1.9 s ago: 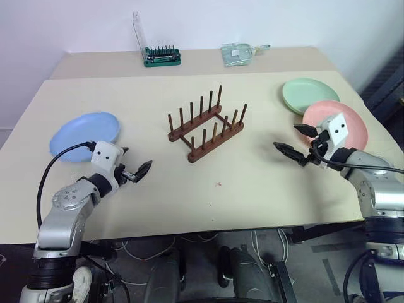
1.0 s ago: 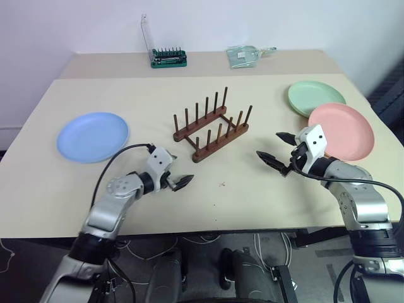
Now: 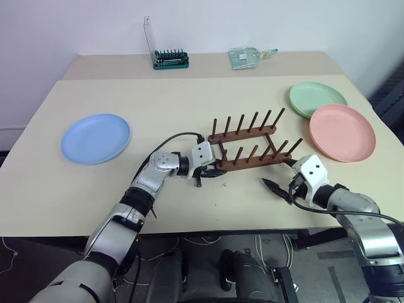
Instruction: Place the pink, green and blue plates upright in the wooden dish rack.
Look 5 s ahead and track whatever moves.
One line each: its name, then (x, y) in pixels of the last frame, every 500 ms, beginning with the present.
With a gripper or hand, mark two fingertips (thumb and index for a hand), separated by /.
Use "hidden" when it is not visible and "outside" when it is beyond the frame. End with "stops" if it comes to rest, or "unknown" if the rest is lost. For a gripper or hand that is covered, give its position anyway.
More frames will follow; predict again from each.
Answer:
wooden dish rack: (249, 144) (239, 143) (249, 141) (238, 127) (240, 124) (243, 124) (239, 123) (245, 124) (243, 123) (241, 123) (239, 122)
pink plate: (342, 133) (326, 126) (339, 134) (326, 131) (330, 130) (336, 131) (345, 86) (288, 54) (282, 92) (279, 94) (276, 97)
green plate: (318, 100) (301, 97) (315, 104) (302, 101) (306, 101) (309, 101) (304, 98) (311, 100) (311, 98) (309, 98) (307, 97)
blue plate: (96, 139) (80, 146) (97, 140) (85, 146) (87, 145) (88, 144) (84, 146) (89, 143) (87, 143) (85, 144) (83, 145)
left gripper: (221, 161)/(227, 172) (202, 169)/(206, 181) (230, 170)/(234, 179) (213, 148)/(218, 153) (230, 165)/(234, 171) (236, 172)/(239, 179) (235, 171)/(239, 179) (232, 166)/(235, 173) (229, 169)/(232, 175) stops
right gripper: (282, 160)/(261, 178) (285, 172)/(280, 178) (271, 157)/(267, 160) (267, 147)/(262, 149) (304, 149)/(292, 155) (320, 144)/(309, 151) (332, 106)/(324, 113) (290, 58)/(289, 61) (285, 86)/(284, 88) (295, 94)/(291, 98) (304, 101)/(298, 108)

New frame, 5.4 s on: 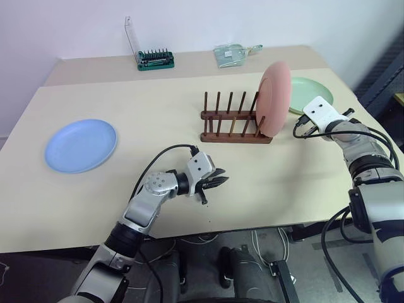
green plate: (306, 96) (305, 96) (304, 97) (304, 97) (305, 97) (306, 97) (306, 97) (307, 109) (309, 122) (335, 89) (375, 28)
left gripper: (225, 170)/(229, 178) (230, 173)/(234, 180) (229, 173)/(232, 180) (225, 164)/(229, 170) (215, 156)/(219, 162) (211, 154)/(215, 159) (212, 154)/(216, 160) (211, 155)/(215, 161) (212, 156)/(216, 162) stops
right gripper: (312, 107)/(303, 116) (316, 120)/(310, 124) (314, 121)/(309, 124) (308, 120)/(303, 124) (305, 114)/(299, 120) (312, 106)/(297, 119) (317, 102)/(296, 120) (314, 108)/(300, 123) (315, 119)/(306, 129) (334, 94)/(326, 102) (362, 45)/(355, 53)
human hand: outside outside outside outside outside outside (338, 110)/(333, 98) (343, 124)/(335, 115) outside outside outside

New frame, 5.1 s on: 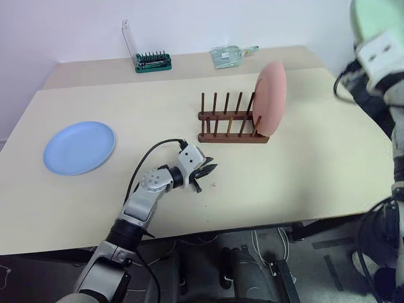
pink plate: (270, 99) (272, 99) (274, 99) (275, 99) (273, 99) (280, 101) (282, 101) (277, 99) (275, 99) (275, 100) (282, 101)
green plate: (383, 16) hidden hidden (245, 98) (243, 98) (250, 99) (252, 99) (247, 98) (246, 98) (246, 98) (252, 99)
blue plate: (80, 148) (80, 147) (81, 146) (82, 146) (79, 146) (85, 141) (116, 124) (160, 78) (173, 67) (181, 55) (206, 24)
left gripper: (213, 158)/(218, 164) (206, 152)/(211, 157) (197, 149)/(201, 154) (190, 146)/(195, 150) (97, 131)/(111, 122) (76, 154)/(83, 145) (90, 143)/(93, 137) (122, 95)/(125, 88) (121, 68)/(126, 60) (83, 60)/(89, 51) (121, 137)/(137, 133)
right gripper: (368, 35)/(360, 44) (317, 22)/(314, 25) (279, 49)/(277, 53) (247, 65)/(242, 69) (229, 37)/(210, 66) (206, 58)/(189, 90) (200, 78)/(186, 111) (182, 92)/(181, 126) (180, 99)/(183, 118) (185, 81)/(187, 87) (200, 11)/(197, 13)

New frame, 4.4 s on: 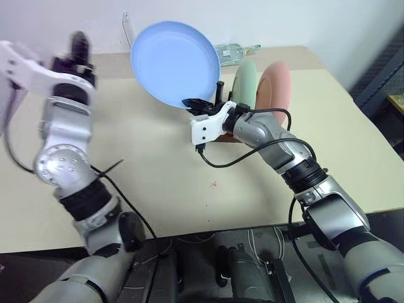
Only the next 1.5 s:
wooden dish rack: (235, 122) (244, 122) (236, 121) (236, 121)
pink plate: (273, 99) (284, 102) (274, 98) (274, 98)
green plate: (244, 97) (254, 100) (245, 97) (245, 97)
blue plate: (175, 65) (203, 16) (218, 59) (215, 96)
left gripper: (76, 40)/(80, 32) (110, 137)/(126, 129) (164, 140)/(181, 148) (170, 145)/(187, 153)
right gripper: (182, 101)/(186, 109) (198, 0)/(194, 3) (212, 54)/(210, 57) (213, 68)/(200, 72)

